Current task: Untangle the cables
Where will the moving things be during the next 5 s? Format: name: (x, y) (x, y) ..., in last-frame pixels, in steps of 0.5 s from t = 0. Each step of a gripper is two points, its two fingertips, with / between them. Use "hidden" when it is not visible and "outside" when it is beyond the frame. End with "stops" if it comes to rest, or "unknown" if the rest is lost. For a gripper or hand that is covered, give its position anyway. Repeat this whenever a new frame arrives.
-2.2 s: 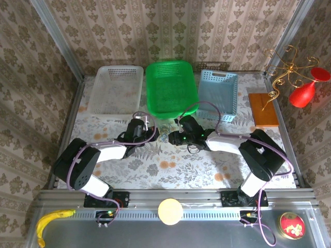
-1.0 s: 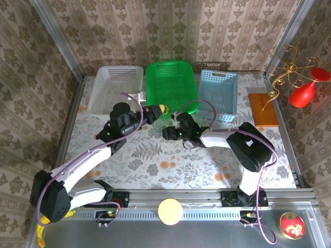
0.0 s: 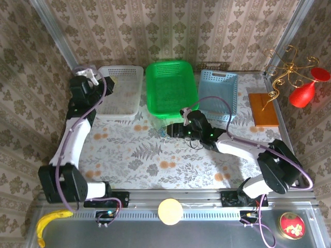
yellow cable: (114, 83) (116, 87) (117, 91) stops
robot's left gripper: (112, 79)/(112, 79) (108, 88)/(114, 85) (98, 80)/(114, 74) (117, 86)/(134, 85) (136, 114)/(151, 113) (142, 128)/(156, 127) (122, 123)/(135, 116) (117, 125)/(129, 117) (116, 126)/(129, 117) (117, 126)/(129, 118) (127, 130)/(139, 125)
robot's right gripper: (168, 128)/(178, 127) (173, 132)/(183, 131) (173, 134)/(183, 133) (173, 134)/(182, 133) (177, 137)/(186, 136) (173, 137)/(180, 136) (158, 129)/(163, 127) (159, 131)/(163, 129) (160, 132)/(164, 131) (161, 130)/(162, 130) (161, 123)/(162, 123)

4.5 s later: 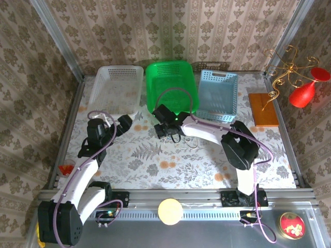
blue cable: hidden (164, 138) (164, 138) (164, 136) (165, 118) (168, 117) (167, 115) (166, 112) (173, 97) (186, 89) (189, 86)
white cable: (183, 143) (178, 141) (177, 141) (177, 141) (176, 143) stops
robot's left gripper: (117, 126)/(129, 118) (127, 130)/(139, 125) (142, 132)/(155, 134) (154, 131)/(165, 135) (156, 136)/(161, 137) (152, 131)/(160, 134) (147, 128)/(159, 133) (158, 127)/(166, 130) (158, 134)/(163, 136) (155, 128)/(165, 132) (147, 117)/(161, 122)
robot's right gripper: (161, 130)/(162, 130) (161, 123)/(162, 123) (162, 126)/(162, 126) (160, 126)/(161, 126) (169, 106)/(170, 106) (174, 108)/(174, 108) (173, 107)/(173, 107) (171, 101)/(171, 101) (184, 66)/(184, 66) (193, 67)/(193, 67) (191, 75)/(191, 75)

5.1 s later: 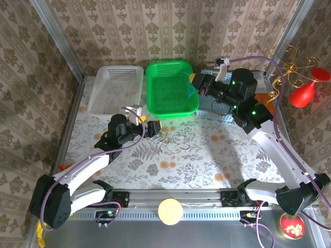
blue cable: (190, 86) (201, 85) hidden hidden (218, 101) (219, 102) stops
robot's left gripper: (146, 117)/(160, 121) (150, 118)/(164, 121) (147, 115)/(161, 117) (145, 113)/(160, 116) (144, 113)/(159, 116) (123, 112)/(139, 110) (116, 113)/(131, 108) (116, 115)/(132, 111) (121, 118)/(135, 115) (125, 122)/(139, 119) (125, 122)/(140, 120)
robot's right gripper: (191, 76)/(191, 76) (202, 75)/(202, 75) (210, 79)/(210, 79) (216, 80)/(216, 80) (202, 82)/(212, 82) (163, 94)/(172, 92) (156, 106)/(163, 104) (146, 104)/(154, 103) (157, 104)/(165, 102) (166, 126)/(173, 126) (162, 129)/(168, 130)

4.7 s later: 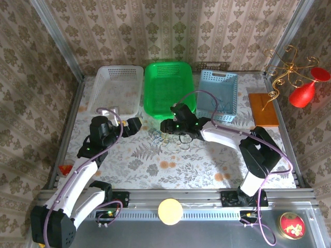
robot's left gripper: (125, 122)/(139, 119) (125, 122)/(140, 120) (125, 122)/(140, 120) (125, 122)/(140, 120) (126, 122)/(140, 120) (130, 125)/(144, 123) (140, 135)/(155, 136) (141, 135)/(156, 137) (138, 132)/(154, 135) (138, 133)/(154, 136) (138, 135)/(154, 138)
robot's right gripper: (162, 127)/(169, 128) (161, 130)/(167, 131) (162, 134)/(168, 134) (161, 131)/(166, 132) (164, 131)/(165, 131) (162, 127)/(162, 127) (160, 129)/(161, 129) (161, 131)/(165, 131) (164, 133)/(170, 134) (162, 133)/(167, 134) (164, 135)/(164, 135)

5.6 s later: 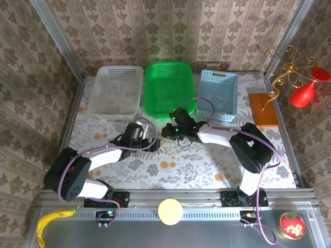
yellow cable: (164, 142) (164, 127) (165, 125) (165, 124) (164, 121) (164, 113) (167, 105) (165, 107) (161, 110) (163, 87) (168, 94)
white cable: (174, 145) (175, 137) (175, 138) (175, 139) (175, 139) (178, 138) stops
robot's left gripper: (142, 138)/(158, 142) (142, 139)/(158, 143) (139, 138)/(156, 142) (139, 130)/(155, 135) (151, 124)/(165, 132) (159, 127)/(166, 131) (158, 133)/(163, 136) (156, 126)/(167, 134) (164, 114)/(173, 123) (167, 126)/(170, 128) (161, 122)/(168, 128)
robot's right gripper: (162, 134)/(163, 134) (164, 115)/(164, 115) (168, 111)/(168, 111) (168, 110)/(168, 110) (165, 109)/(165, 109) (165, 98)/(165, 98) (170, 85)/(170, 86) (170, 92)/(170, 92) (162, 99)/(162, 99) (171, 81)/(171, 81) (179, 83)/(180, 83)

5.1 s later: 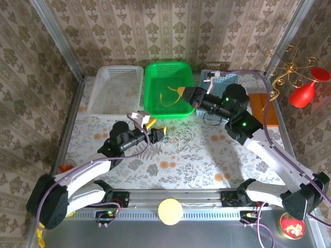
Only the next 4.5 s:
yellow cable: (169, 98) (170, 106) (167, 111) (164, 113) (163, 114) (163, 113) (162, 113) (162, 113) (145, 97) (127, 87)
robot's left gripper: (156, 120)/(165, 127) (141, 114)/(152, 117) (144, 103)/(150, 103) (156, 103)/(159, 103) (157, 101)/(160, 101) (159, 102)/(161, 102) (160, 103)/(161, 103) (162, 103)/(162, 103) (144, 89)/(144, 89) (122, 76)/(122, 76)
robot's right gripper: (179, 89)/(179, 89) (178, 103)/(178, 103) (173, 104)/(173, 104) (168, 108)/(168, 108) (167, 107)/(167, 107) (167, 106)/(167, 106) (167, 106)/(167, 106) (167, 106)/(167, 106) (168, 110)/(173, 112) (178, 115)/(185, 117)

